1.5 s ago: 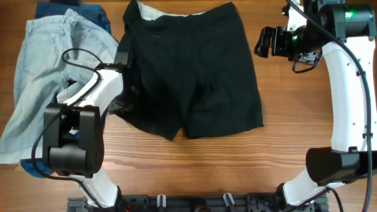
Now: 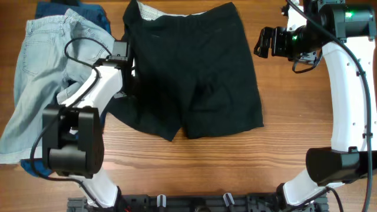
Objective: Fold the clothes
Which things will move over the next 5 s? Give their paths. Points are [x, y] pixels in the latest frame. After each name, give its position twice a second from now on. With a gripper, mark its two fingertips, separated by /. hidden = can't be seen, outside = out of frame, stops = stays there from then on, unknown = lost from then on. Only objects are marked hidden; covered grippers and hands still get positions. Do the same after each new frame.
black shorts: [190, 72] [189, 73] [188, 73] [188, 73] [188, 73] [196, 75] [216, 81] [236, 86] stops
robot's left gripper: [135, 93]/[138, 92] [113, 88]/[113, 88] [99, 93]/[124, 83] [118, 80]/[143, 70] [131, 84]/[157, 77] [134, 84]/[160, 77] [134, 83]/[160, 76] [138, 78]/[163, 71] [141, 67]/[163, 61] [127, 73]/[147, 69] [147, 72]/[148, 72]
robot's right gripper: [256, 51]/[288, 56] [256, 51]/[288, 56] [256, 51]/[287, 55] [236, 13]/[262, 13] [222, 11]/[242, 11] [225, 18]/[238, 19] [253, 32]/[253, 32] [318, 68]/[318, 69] [293, 40]/[319, 54] [284, 26]/[311, 36] [283, 26]/[311, 36]

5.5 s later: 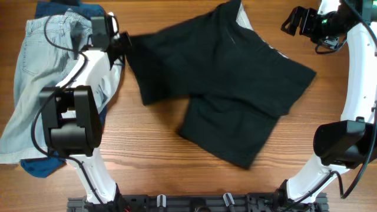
black shorts: [223, 78] [212, 76] [210, 75] [210, 75] [210, 75] [210, 75] [187, 84] stops
robot's left gripper: [126, 42]/[126, 42] [108, 27]/[132, 18] [115, 69]/[143, 56] [133, 107]/[163, 95] [157, 130]/[174, 114] [168, 121]/[168, 121] [122, 104]/[122, 104] [122, 115]/[138, 98] stops
robot's right gripper: [283, 28]/[310, 38] [281, 31]/[309, 41] [278, 37]/[305, 47] [308, 40]/[343, 54] [293, 51]/[325, 64] [291, 51]/[322, 64] [290, 50]/[322, 62] [264, 37]/[289, 38] [219, 19]/[236, 21] [220, 18]/[234, 22] [226, 16]/[227, 16]

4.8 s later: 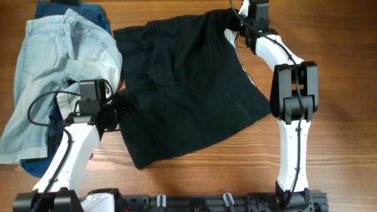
black shorts: [186, 85] [190, 84] [190, 84] [190, 84] [209, 75] [214, 73] [214, 73] [214, 73] [214, 73] [213, 73] [211, 74]
robot's left gripper: [120, 116]/[136, 100] [120, 115]/[136, 99] [120, 114]/[136, 98] [119, 114]/[136, 98] [119, 113]/[136, 97] [111, 94]/[132, 80] [103, 119]/[127, 101] [137, 135]/[163, 125] [145, 138]/[169, 130] [150, 128]/[151, 128] [141, 128]/[141, 127]
robot's right gripper: [222, 13]/[227, 15] [251, 20]/[251, 20] [241, 23]/[253, 27] [232, 23]/[232, 23] [265, 17]/[266, 17] [279, 16]/[304, 28] [306, 74]/[338, 93] [268, 109]/[291, 125] [273, 105]/[294, 118] [273, 108]/[294, 121] [271, 117]/[289, 127]

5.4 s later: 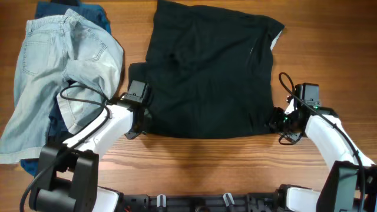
black shorts: [209, 74] [207, 75] [206, 80] [206, 91] [205, 73] [204, 63] [205, 62] [206, 61] [207, 61] [209, 59] [210, 57]
robot's left gripper: [140, 127]/[141, 127] [137, 128]/[137, 128] [117, 114]/[117, 114] [116, 114]/[116, 114] [137, 54]/[137, 54] [140, 30]/[141, 29] [152, 16]/[161, 12] [140, 31]/[167, 24] [165, 47]/[165, 47] [165, 50]/[165, 50] [163, 53]/[166, 53]
robot's right gripper: [266, 123]/[280, 132] [269, 129]/[269, 129] [274, 130]/[274, 130] [283, 128]/[283, 128] [278, 93]/[279, 93] [278, 77]/[278, 77] [280, 71]/[285, 74] [271, 62]/[293, 75] [257, 67]/[257, 67] [270, 46]/[270, 46] [269, 51]/[277, 56]

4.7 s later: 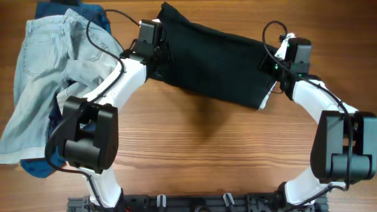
black shorts: [210, 58] [211, 57] [211, 57] [211, 57] [210, 56] [217, 57] [228, 62] [225, 63] [225, 60] [229, 56] [231, 57]
robot's left gripper: [164, 50]/[166, 50] [162, 55]/[167, 54] [148, 60]/[160, 57] [126, 68]/[154, 62] [126, 76]/[154, 69] [126, 76]/[154, 69] [129, 71]/[156, 64] [165, 37]/[174, 35] [183, 65]/[183, 65] [185, 80]/[185, 80] [193, 82]/[193, 82]
robot's right gripper: [259, 58]/[261, 58] [278, 55]/[286, 61] [276, 54]/[294, 67] [268, 80]/[285, 98] [257, 85]/[271, 98] [255, 88]/[255, 88] [292, 85]/[293, 85] [277, 83]/[277, 83] [276, 77]/[276, 78] [281, 54]/[281, 54] [291, 51]/[308, 61]

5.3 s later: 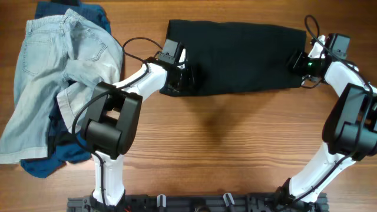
black shorts: [233, 58] [232, 58] [220, 58] [207, 59] [199, 59] [193, 58] [189, 61] [188, 61] stops
robot's left gripper: [195, 83]/[195, 83] [195, 83]/[195, 83] [195, 83]/[195, 83] [195, 83]/[195, 83] [175, 79]/[192, 76] [130, 55]/[152, 45] [124, 57]/[145, 46] [159, 64]/[171, 60] [162, 67]/[167, 65] [142, 68]/[147, 65] [139, 70]/[144, 67]
robot's right gripper: [286, 61]/[301, 69] [289, 60]/[289, 60] [277, 46]/[278, 46] [212, 46]/[212, 46] [204, 43]/[204, 43] [201, 39]/[202, 39] [168, 39]/[190, 38] [222, 47]/[241, 51] [215, 54]/[233, 59] [208, 56]/[216, 63] [220, 52]/[220, 52]

